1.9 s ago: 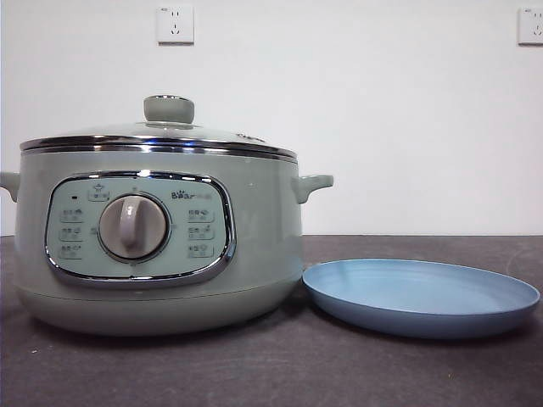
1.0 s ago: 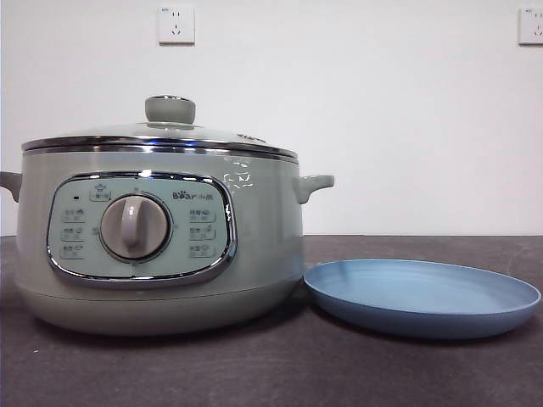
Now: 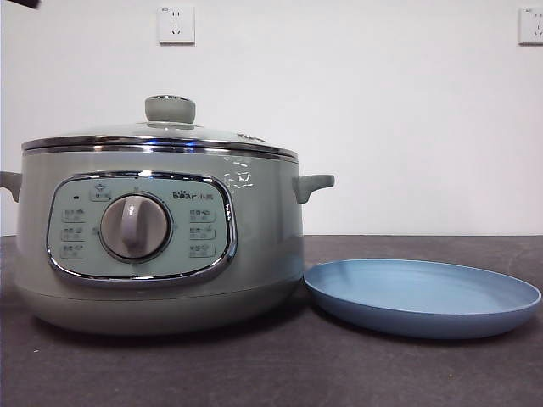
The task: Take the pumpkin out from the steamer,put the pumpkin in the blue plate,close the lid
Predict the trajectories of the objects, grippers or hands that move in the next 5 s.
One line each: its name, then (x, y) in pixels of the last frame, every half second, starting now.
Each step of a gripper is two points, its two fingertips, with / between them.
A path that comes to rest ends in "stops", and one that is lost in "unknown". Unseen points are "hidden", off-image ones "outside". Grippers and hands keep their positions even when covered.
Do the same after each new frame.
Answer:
glass steamer lid: (159, 136) (159, 136) (159, 136) (159, 136) (150, 98) (110, 2) hidden hidden hidden hidden hidden
orange pumpkin: hidden hidden hidden hidden hidden hidden hidden hidden hidden (359, 91) (432, 156)
left gripper: (37, 7)/(83, 0) (133, 50)/(183, 7) (146, 120)/(208, 102) (149, 120)/(202, 113) (140, 79)/(185, 77) outside outside outside outside outside outside
right gripper: outside outside outside outside outside (431, 0)/(483, 40) (269, 4)/(333, 60) (129, 94)/(209, 116) (122, 204)/(201, 207) (270, 126)/(347, 110) (384, 161)/(460, 144)

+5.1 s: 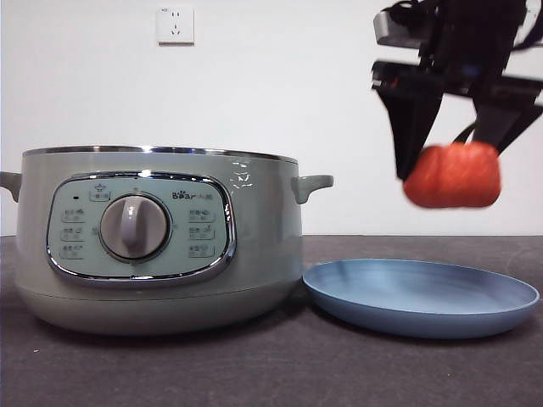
glass steamer lid: hidden (22, 0) (28, 0) (58, 11) (136, 65) (161, 126) (162, 133) stops
orange pumpkin: (451, 173) (427, 247) (423, 275) stops
left gripper: outside outside outside outside (129, 40)/(176, 37) (152, 107)/(200, 108) (154, 116)/(200, 116) (151, 120)/(198, 120) (133, 111)/(187, 95) outside (0, 46)/(9, 8)
right gripper: (402, 179)/(478, 162) (379, 248)/(453, 234) (374, 263)/(450, 252) (373, 176)/(457, 184) (405, 37)/(491, 58) (430, 9)/(518, 28) (432, 10)/(519, 29) (433, 12)/(520, 30) (434, 12)/(521, 31) outside outside

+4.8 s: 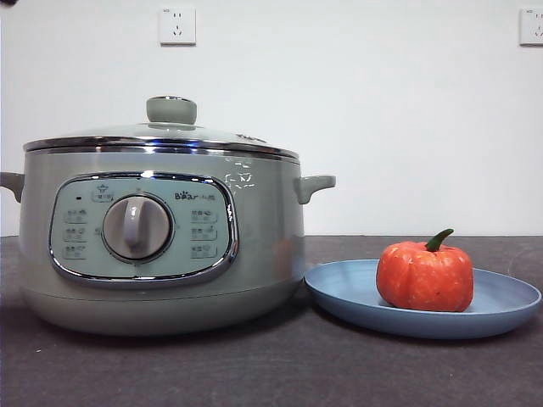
left gripper: (0, 42)/(12, 4) (0, 52)/(5, 15) outside outside outside outside outside outside outside outside outside
right gripper: outside outside (454, 0)/(501, 20) (459, 0)/(507, 32) (464, 0)/(512, 41) (465, 0)/(512, 42) (465, 0)/(512, 42) outside outside outside outside

